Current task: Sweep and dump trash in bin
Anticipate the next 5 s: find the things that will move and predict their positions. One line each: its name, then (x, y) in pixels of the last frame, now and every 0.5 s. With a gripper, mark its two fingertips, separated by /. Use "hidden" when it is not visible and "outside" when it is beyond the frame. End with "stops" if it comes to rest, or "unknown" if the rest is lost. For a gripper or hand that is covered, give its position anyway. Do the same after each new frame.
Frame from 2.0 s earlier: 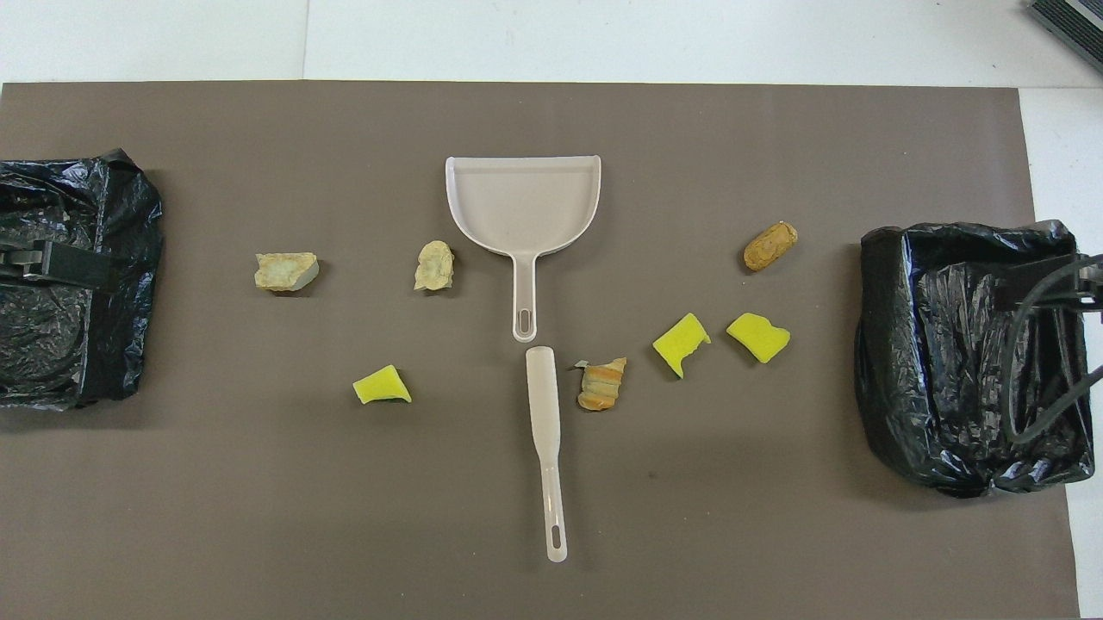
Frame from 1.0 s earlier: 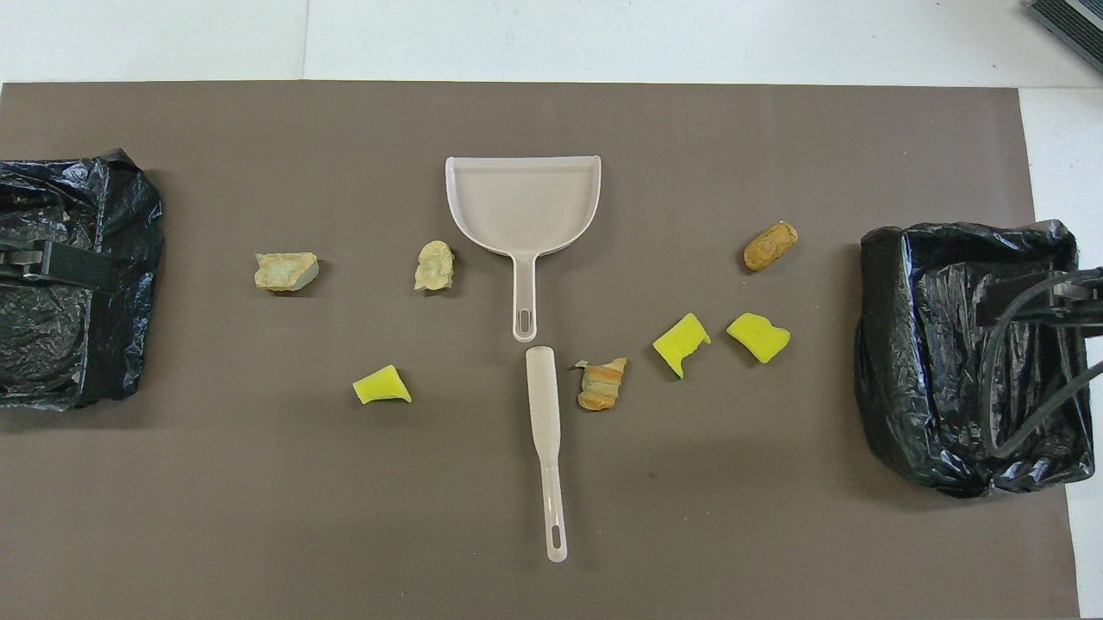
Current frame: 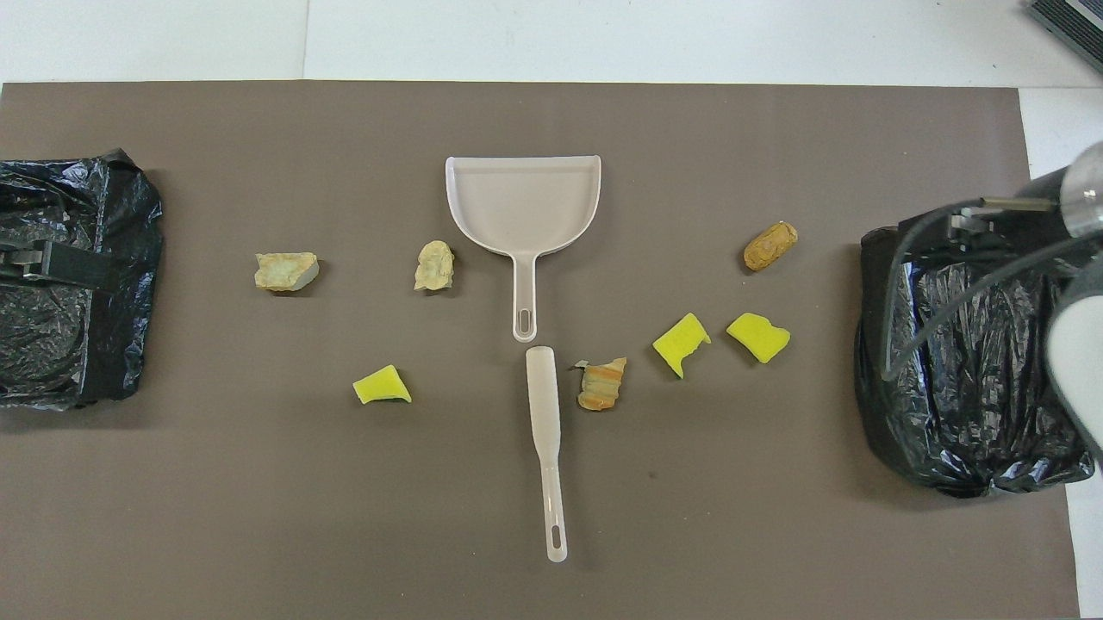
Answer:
beige dustpan: (524, 212) (524, 212) (524, 212) (524, 212) (524, 212) (526, 209) (589, 168) (646, 156) (673, 214) (678, 231) (661, 239)
beige hand brush: (546, 441) (546, 441) (546, 441) (546, 441) (546, 441) (546, 441) (546, 441) (546, 441) (546, 441) (550, 442) (503, 411)
robot's left gripper: (106, 281)/(10, 280) (106, 281)/(10, 280) (105, 281)/(9, 280) (165, 330)/(73, 321) (219, 355)/(133, 341) (264, 370)/(180, 355) (323, 375)/(247, 356) (469, 431)/(398, 413) (577, 480)/(512, 468) (561, 483)/(526, 477) (528, 471)/(510, 469)
robot's right gripper: (994, 261)/(900, 251) (789, 214)/(709, 206) (645, 260)/(573, 258) (568, 282)/(505, 283) (561, 297)/(506, 303) (547, 303)/(526, 305) (607, 249)/(586, 254) (783, 222)/(768, 239) (803, 238)/(798, 259) stops

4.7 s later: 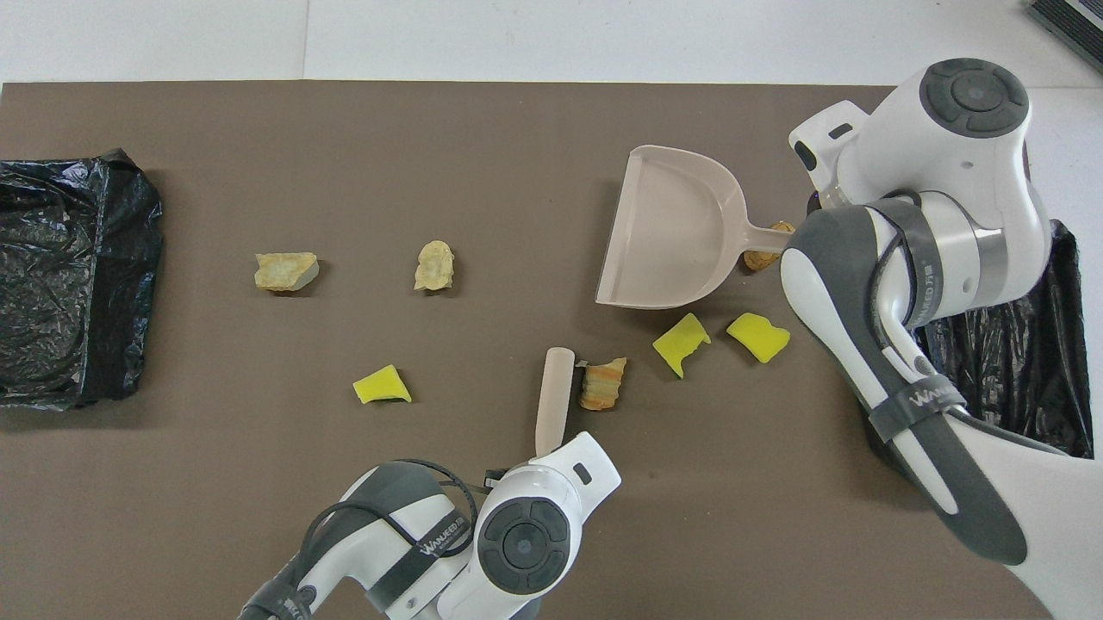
beige dustpan: (677, 231) (647, 245) (589, 272) (541, 287) (526, 291) (522, 293) (522, 293) (522, 293) (524, 300) (525, 310) (522, 319)
beige hand brush: (550, 443) (463, 383) (346, 320) (269, 289) (306, 297) (328, 305) (300, 302) (443, 338) (412, 388) (363, 436) (377, 447)
pale oblong bread piece: (286, 270) (286, 270) hidden (290, 274) (328, 281) (369, 288) (374, 289) (499, 318) (522, 331) (527, 340) (528, 346)
small pale pastry piece: (434, 265) (434, 265) (434, 265) (434, 265) (434, 265) (434, 265) (434, 265) (502, 259) (520, 263) (528, 268) (524, 274)
robot's left gripper: (552, 481)/(534, 478) (486, 434)/(466, 434) (367, 360)/(348, 362) (250, 324)/(231, 323) (312, 331)/(294, 330) (341, 337)/(323, 337) (298, 340)/(279, 340) (461, 375)/(443, 375) (414, 391)/(395, 394) (375, 460)/(357, 470) (410, 474)/(393, 485)
robot's right gripper: (803, 237)/(798, 259) (777, 243)/(774, 265) (698, 263)/(698, 284) (645, 279)/(644, 301) (634, 285)/(633, 306) stops

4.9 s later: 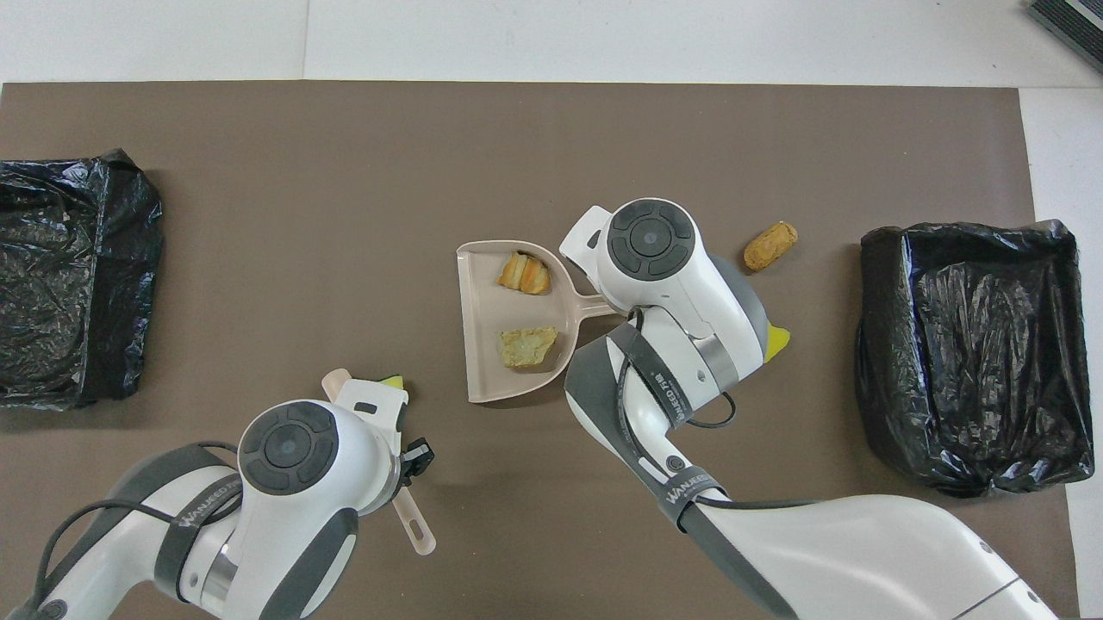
beige dustpan: (522, 319) (522, 319) (522, 319) (542, 302) (633, 259) (826, 232) (998, 289) (1099, 346) (1097, 358) (1095, 353) (1085, 341)
beige hand brush: (370, 449) (434, 421) (497, 392) (456, 369) (430, 385) (468, 462) (490, 498) (495, 512) stops
pale oblong bread piece: (527, 346) (530, 344) (532, 343) (549, 331) (632, 295) (816, 274) (979, 327) (1041, 381) (958, 402) (944, 412) (944, 412)
small pale pastry piece: (524, 274) (525, 274) (526, 274) (545, 258) (639, 217) (832, 190) (990, 240) (1056, 291) (982, 308) (943, 313) (943, 313)
yellow sponge piece: (389, 389) (458, 349) (527, 310) (547, 295) (634, 254) (827, 230) (988, 283) (1077, 334) (1070, 346) (1050, 343) (977, 340)
robot's left gripper: (403, 478)/(386, 489) (458, 417)/(441, 423) (516, 414)/(496, 416) (458, 396)/(438, 398) (438, 409)/(418, 412) (476, 498)/(457, 500) (508, 555)/(490, 557) (523, 548)/(474, 553) (471, 432)/(398, 440) (358, 327)/(280, 329) (214, 279)/(127, 279)
robot's right gripper: (629, 289)/(632, 310) (630, 290)/(632, 311) (630, 290)/(633, 311) (643, 283)/(645, 304) (738, 262)/(736, 285) (973, 261)/(967, 286) outside outside outside outside outside

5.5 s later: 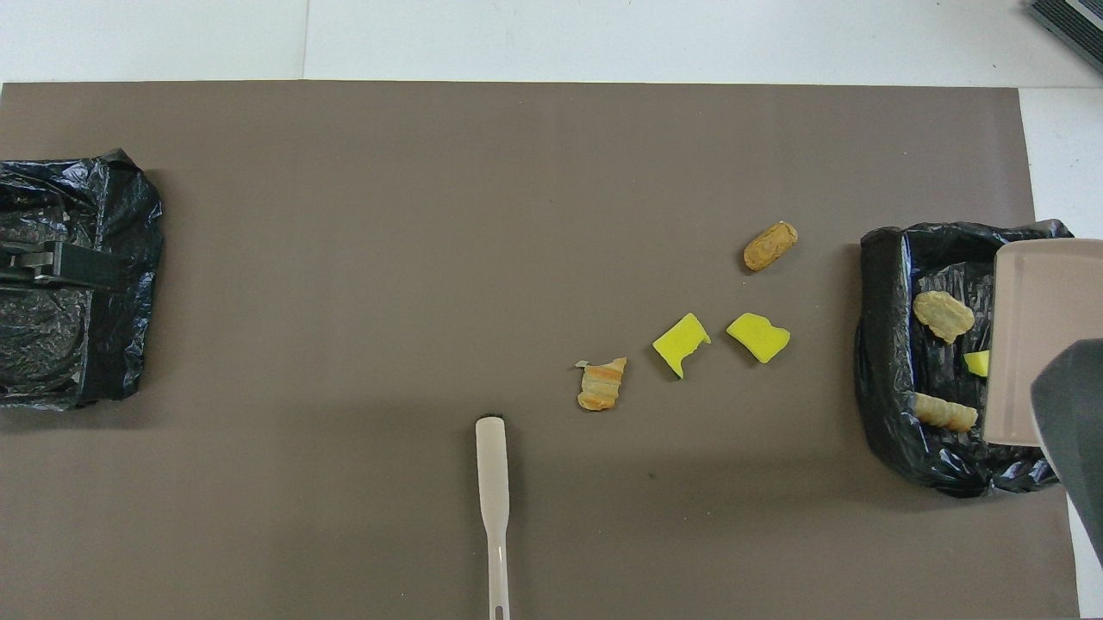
beige dustpan: (1079, 343) (879, 284) (723, 224) (579, 207) (507, 218) (497, 230) stops
robot's left gripper: (112, 283)/(15, 288) (105, 286)/(6, 290) (108, 286)/(9, 284) (116, 283)/(20, 280) (118, 282)/(22, 279) (126, 283)/(30, 278) (142, 285)/(47, 278) (214, 257)/(127, 245) (356, 239)/(284, 223) (491, 303)/(425, 291) (524, 336)/(460, 332)
robot's right gripper: outside (1043, 365)/(1021, 389) (791, 336)/(763, 344) (603, 307)/(578, 307) (519, 324)/(497, 325) (511, 327)/(490, 329) (538, 320)/(472, 324) (583, 408)/(506, 410) (549, 539)/(479, 544) (533, 569)/(474, 576) (521, 559)/(503, 561)

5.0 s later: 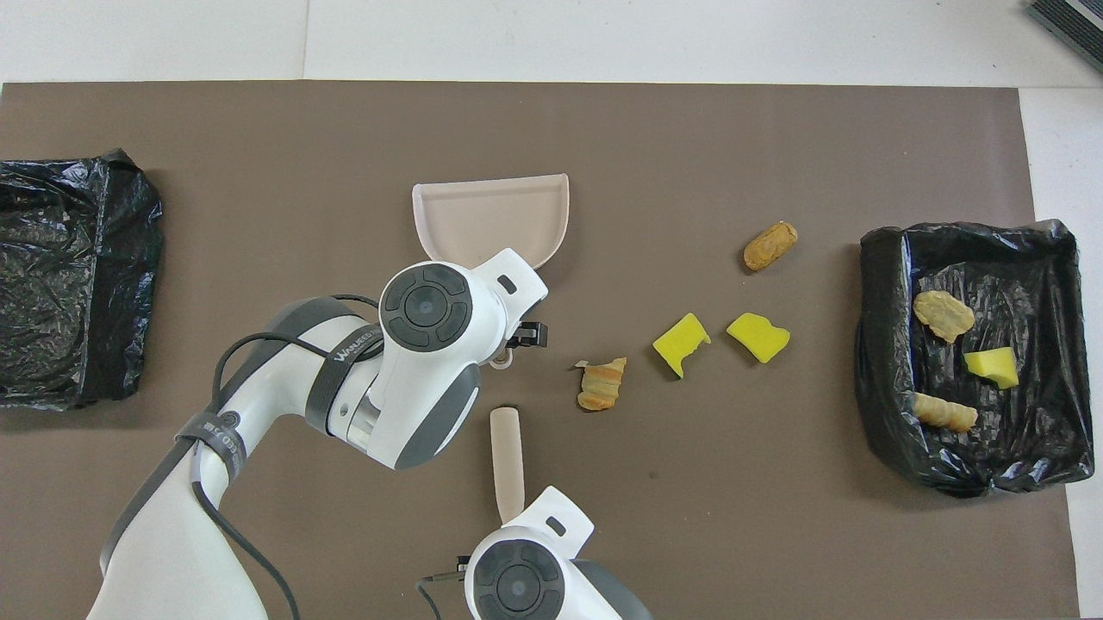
beige dustpan: (493, 234) (493, 234) (493, 229) (469, 198) (468, 249) (490, 318) (512, 356) (532, 361) (527, 348) (517, 343) (527, 346)
beige hand brush: (512, 506) (632, 488) (830, 365) (867, 258) (814, 276) (748, 319) (701, 347) (728, 352) (773, 379) (709, 375) (613, 368)
orange striped pastry piece: (600, 384) (600, 384) (600, 384) (600, 384) (600, 384) (600, 384) (602, 383) (613, 375) (615, 374) (612, 374) (557, 393)
yellow sponge piece: (681, 343) (681, 343) (681, 343) (681, 343) (681, 343) (680, 342) (659, 345) (653, 344) (655, 343) (635, 330) (542, 319)
yellow sponge piece: (758, 336) (758, 336) (758, 336) (758, 336) (758, 336) hidden hidden (727, 365) (727, 365) (667, 356) (577, 355)
golden brown nugget: (770, 245) (770, 245) (770, 245) (770, 245) (742, 261) (690, 285) (647, 300) (634, 303) (634, 303) (617, 289) (590, 270)
robot's left gripper: (524, 336)/(460, 333) (516, 336)/(477, 336) (503, 330)/(481, 330) (425, 296)/(405, 287) (369, 309)/(357, 290) (370, 353)/(366, 330) (388, 386)/(385, 363) (420, 398)/(415, 376) (414, 389)/(409, 367) (398, 375)/(395, 353) (412, 379)/(410, 357)
robot's right gripper: (523, 558)/(504, 560) (642, 544)/(621, 545) (868, 426)/(846, 432) (921, 283)/(901, 292) (847, 309)/(830, 316) (772, 363)/(755, 368) (719, 393)/(701, 397) (739, 403)/(720, 405) (801, 430)/(782, 431) (719, 423)/(702, 424) (613, 421)/(596, 420)

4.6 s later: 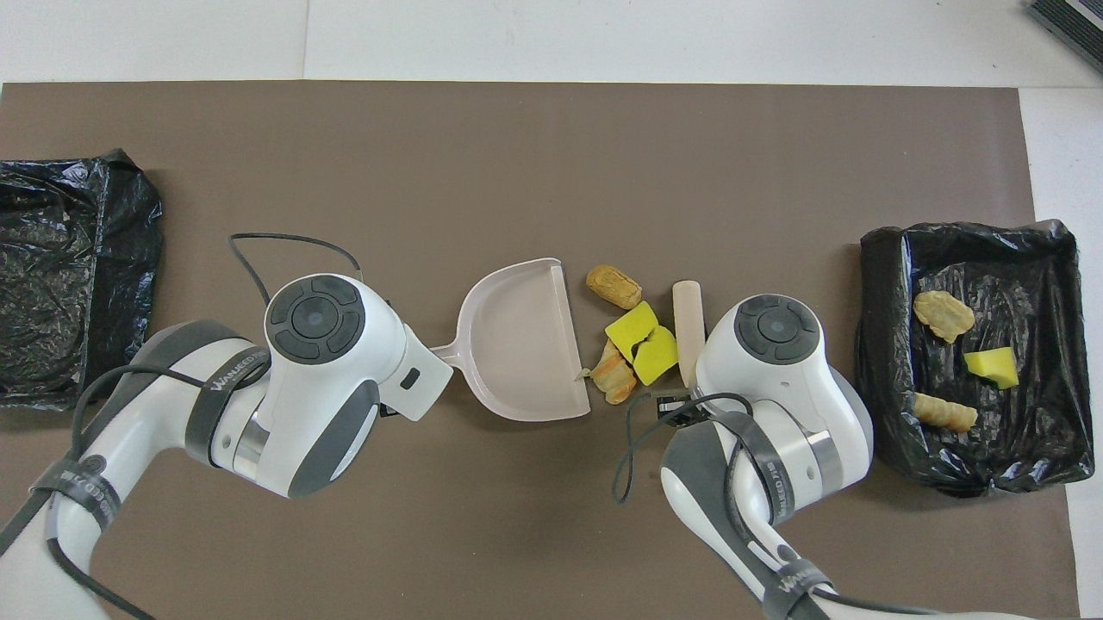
beige dustpan: (515, 343) (529, 346) (527, 346) (523, 336) (522, 329) (536, 338) (535, 338) (501, 326) (422, 302) (282, 285) (139, 289)
beige hand brush: (695, 374) (596, 367) (648, 347) (656, 321) (648, 307) (602, 328) (627, 328) (630, 354) (605, 392) (553, 424) (537, 435)
orange striped pastry piece: (612, 374) (546, 397) (546, 396) (543, 386) (539, 378) (536, 380) (532, 384) (496, 371) (412, 352) (270, 339) (127, 344)
yellow sponge piece: (631, 327) (524, 317) (517, 315) (508, 308) (500, 302) (507, 307) (516, 312) (484, 296) (404, 271) (264, 252) (122, 255)
yellow sponge piece: (655, 355) (562, 355) (570, 353) (564, 342) (548, 338) (518, 358) (537, 346) (502, 330) (419, 307) (274, 290) (132, 294)
golden brown nugget: (614, 286) (585, 267) (584, 272) (599, 297) (601, 325) (567, 356) (581, 363) (545, 355) (463, 334) (319, 317) (177, 319)
robot's left gripper: (399, 375)/(396, 353) (416, 380)/(413, 358) (414, 378)/(411, 356) (400, 372)/(395, 350) (410, 376)/(405, 355) (421, 378)/(416, 356) (421, 368)/(419, 346) (386, 347)/(385, 326) (295, 313)/(297, 290) (150, 300)/(154, 276) outside
robot's right gripper: (703, 421)/(686, 421) (603, 420)/(586, 419) (662, 405)/(644, 406) (735, 335)/(718, 344) (673, 352)/(657, 358) (618, 376)/(602, 380) (652, 380)/(634, 384) (659, 415)/(640, 417) (633, 444)/(614, 445) (558, 482)/(540, 482) (546, 491)/(528, 492)

